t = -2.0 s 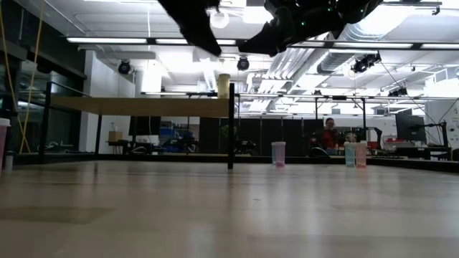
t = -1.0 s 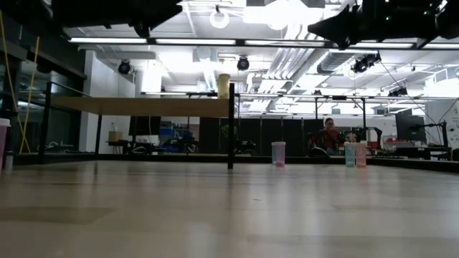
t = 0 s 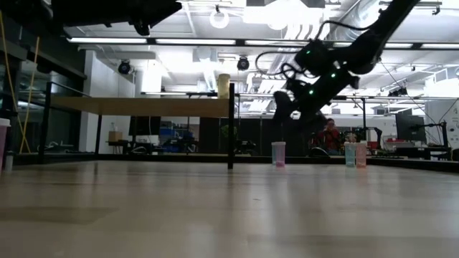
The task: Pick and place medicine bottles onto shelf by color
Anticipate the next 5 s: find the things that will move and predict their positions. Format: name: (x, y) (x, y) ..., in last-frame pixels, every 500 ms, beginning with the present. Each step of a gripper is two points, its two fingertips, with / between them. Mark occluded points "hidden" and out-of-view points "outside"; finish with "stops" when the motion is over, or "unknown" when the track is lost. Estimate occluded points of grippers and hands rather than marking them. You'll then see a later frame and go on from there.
pink medicine bottle: (280, 154) (280, 154) (280, 154) (280, 154) (280, 154) (281, 141) (266, 81) (225, 51) (204, 82) (205, 86) (205, 91)
robot's right gripper: (269, 129)/(286, 135) (268, 142)/(286, 145) (276, 145)/(287, 147) (274, 144)/(283, 146) (275, 144)/(282, 145) (275, 140)/(280, 142) (271, 60)/(275, 63) (224, 39)/(228, 41) (203, 69)/(206, 71) (206, 72)/(209, 75) (202, 80)/(205, 83)

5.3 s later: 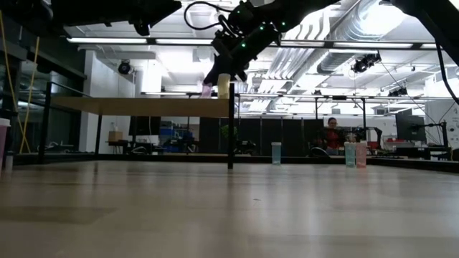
salmon pink medicine bottle: (361, 156) (361, 156) (361, 156) (361, 156) (361, 156) (361, 156) (361, 156) (361, 156) (361, 156) (351, 145) (326, 119)
robot's right gripper: (204, 83)/(208, 85) (205, 84)/(208, 86) (204, 83)/(209, 87) (205, 79)/(211, 83) (252, 55)/(255, 59) (319, 90)/(326, 92) (344, 133)/(354, 132) (353, 145)/(362, 144) (354, 153)/(364, 151) (356, 153)/(365, 151) (358, 153)/(363, 152)

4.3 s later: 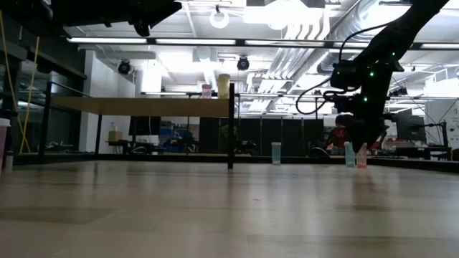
salmon pink medicine bottle: (361, 156) (336, 129) (311, 103) (280, 79) (229, 60) (207, 70) (206, 87) (207, 91) stops
robot's right gripper: (356, 153)/(365, 151) (358, 153)/(363, 152) (348, 137)/(352, 139) (280, 57)/(281, 63) (226, 37)/(228, 41) (205, 67)/(208, 68) (206, 78)/(209, 79) (206, 84)/(209, 85) stops

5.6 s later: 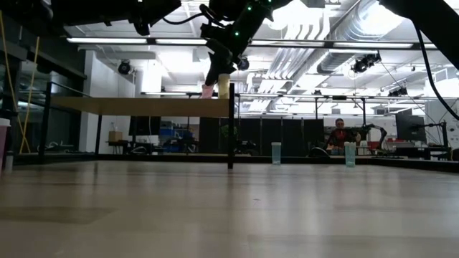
robot's left gripper: (181, 1)/outside (181, 1)/outside (182, 6)/outside (182, 8)/outside (181, 6)/outside (200, 3)/outside (162, 41)/(149, 28) (78, 102)/(30, 99) (38, 115)/outside (16, 133)/outside outside
robot's right gripper: (207, 85)/(210, 85) (206, 85)/(211, 85) (227, 50)/(230, 53) (285, 61)/(288, 64) (313, 47)/(313, 54) stops

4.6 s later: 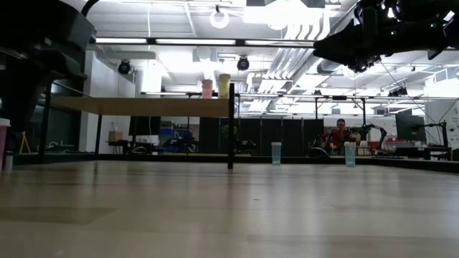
pink medicine bottle: (0, 146) (0, 146) (0, 146) (77, 91) (192, 40) (201, 75) (205, 83) (207, 87) stops
robot's left gripper: (14, 132)/outside outside (1, 133)/outside (87, 79)/(71, 74) (190, 32)/(189, 30) (199, 72)/(201, 71) (202, 76)/(204, 74) (207, 84)/(209, 82) (208, 86)/(210, 84) (206, 80)/(210, 77) (218, 27)/(224, 21)

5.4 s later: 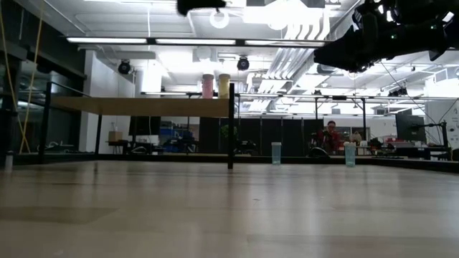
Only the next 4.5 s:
robot's left gripper: (225, 4)/outside (183, 7)/outside (184, 9)/outside (184, 11)/outside (185, 15)/(183, 1) stops
robot's right gripper: (313, 54)/(313, 60) (313, 52)/(313, 60) (329, 20)/(319, 40) outside/(458, 79) outside outside outside outside outside outside

